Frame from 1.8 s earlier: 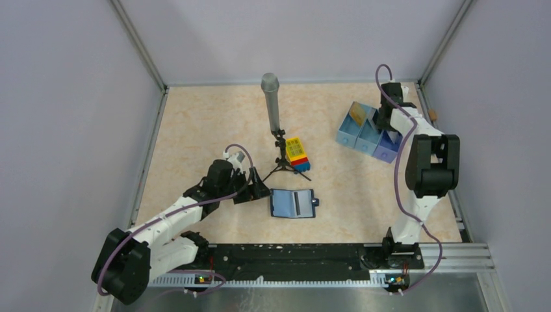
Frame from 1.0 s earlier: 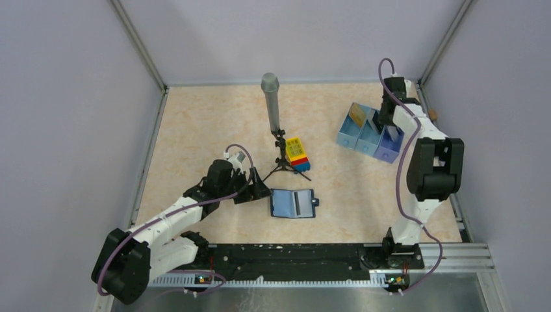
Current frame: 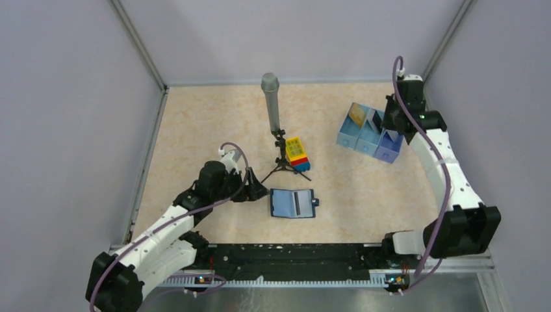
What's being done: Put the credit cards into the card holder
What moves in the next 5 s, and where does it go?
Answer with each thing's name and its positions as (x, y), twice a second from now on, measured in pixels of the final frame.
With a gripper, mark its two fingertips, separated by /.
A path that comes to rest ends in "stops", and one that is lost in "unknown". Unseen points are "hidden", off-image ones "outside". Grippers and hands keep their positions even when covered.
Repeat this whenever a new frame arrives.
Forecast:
silver card with black stripe: (393, 133) (356, 158) (319, 184) (288, 204) (285, 194) (282, 185) (285, 185) (290, 187) (298, 201) stops
robot's left gripper: (252, 192)/(268, 191) (266, 185)/(275, 193) (281, 201)/(285, 211) (289, 218)/(289, 218) (291, 214)/(291, 214) (291, 200)/(291, 200) (292, 197)/(292, 197) (280, 199)/(289, 199) (262, 209)/(274, 207) (267, 209)/(276, 206) (271, 208)/(275, 207)
robot's right gripper: (388, 122)/(388, 122) (320, 171)/(320, 171) (287, 197)/(287, 197) (285, 199)/(285, 199) (284, 193)/(288, 188) (285, 190)/(289, 189) (278, 183)/(279, 183) (283, 182)/(283, 182) (298, 198)/(298, 198) stops

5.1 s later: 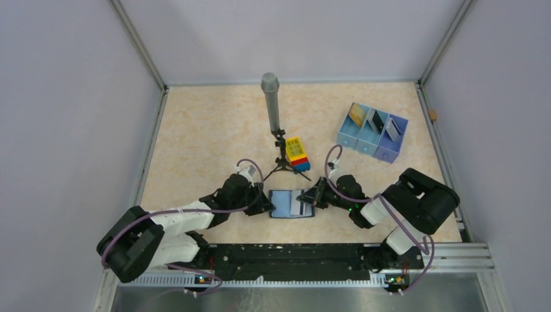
silver card with black stripe: (298, 203) (297, 204) (295, 204) (291, 204) (292, 203) (293, 203) (293, 203) (290, 203) (285, 203) (283, 202) (281, 201)
robot's right gripper: (298, 197)/(298, 197) (297, 199)/(297, 199) (294, 199)/(294, 199) (289, 198)/(289, 198) (287, 193)/(293, 195) (289, 193)/(300, 194) (295, 198)/(306, 198) (290, 201)/(297, 201) (286, 201)/(291, 202) stops

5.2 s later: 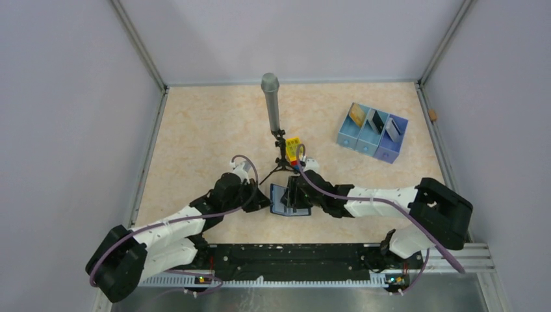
robot's right gripper: (282, 199)/(291, 199) (276, 204)/(288, 202) (274, 204)/(288, 202) (277, 202)/(292, 200) (290, 200)/(305, 197) (277, 205)/(293, 202) (272, 205)/(288, 202) (274, 205)/(289, 203) (272, 205)/(287, 202) (269, 205)/(285, 202) (276, 200)/(292, 197)

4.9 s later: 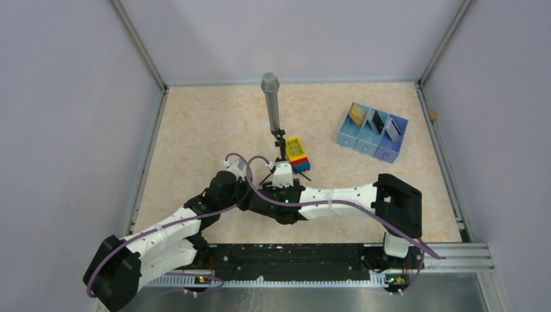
silver card with black stripe: hidden hidden hidden (277, 199) (278, 198) (279, 198) (282, 197) (292, 197) stops
robot's left gripper: (268, 200)/(268, 200) (269, 199)/(269, 199) (269, 200)/(269, 200) (268, 201)/(270, 200) (272, 201)/(272, 201) (274, 200)/(274, 200) (276, 198)/(276, 198) (268, 200)/(268, 200) (256, 202)/(271, 197) (247, 186)/(265, 182) (235, 170)/(253, 166)
robot's right gripper: (274, 200)/(291, 197) (280, 206)/(299, 203) (289, 204)/(306, 204) (295, 205)/(306, 205) (295, 203)/(306, 204) (290, 200)/(300, 201) (289, 199)/(300, 201) (309, 203)/(325, 205) (340, 165)/(362, 171) (364, 132)/(384, 137) (363, 114)/(379, 118)

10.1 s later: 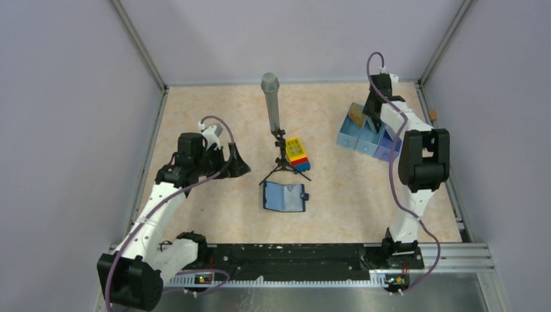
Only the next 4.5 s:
black card: (376, 122) (377, 113) (368, 119) (342, 156) (317, 190) (301, 192) (294, 193) (291, 195) (288, 197) (286, 197)
robot's left gripper: (229, 171)/(249, 169) (229, 170)/(249, 169) (230, 171)/(249, 169) (246, 174)/(261, 178) (267, 188)/(277, 194) (255, 192)/(271, 190) (258, 196)/(268, 194) (262, 198)/(266, 197) stops
robot's right gripper: (368, 112)/(372, 114) (373, 111)/(373, 111) (388, 114)/(388, 114) (370, 123)/(370, 123) (322, 185)/(322, 185) (304, 183)/(304, 183) (299, 185)/(299, 185) (295, 186)/(295, 186) (293, 189)/(293, 189) (291, 191)/(291, 191)

